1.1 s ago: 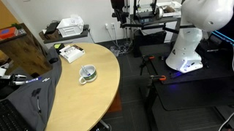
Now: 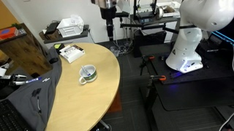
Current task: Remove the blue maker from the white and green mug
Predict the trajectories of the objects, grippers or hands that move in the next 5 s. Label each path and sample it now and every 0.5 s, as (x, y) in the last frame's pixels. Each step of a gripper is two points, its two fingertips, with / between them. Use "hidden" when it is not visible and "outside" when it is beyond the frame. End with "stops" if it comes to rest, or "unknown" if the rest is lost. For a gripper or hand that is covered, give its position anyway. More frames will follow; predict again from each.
blue marker: (86, 71) (86, 71) (86, 71) (86, 71) (86, 71) (86, 71) (87, 71) (87, 70) (91, 62) (98, 56) (102, 57)
gripper: (111, 33)/(111, 40) (105, 52)/(100, 61) (95, 61)/(87, 69) (90, 65)/(85, 71) (91, 67)/(85, 73) (89, 68)/(83, 73) (89, 69)/(86, 72) (86, 69)/(84, 71) (87, 59)/(85, 60) (99, 54)/(98, 56) (102, 57)/(103, 59)

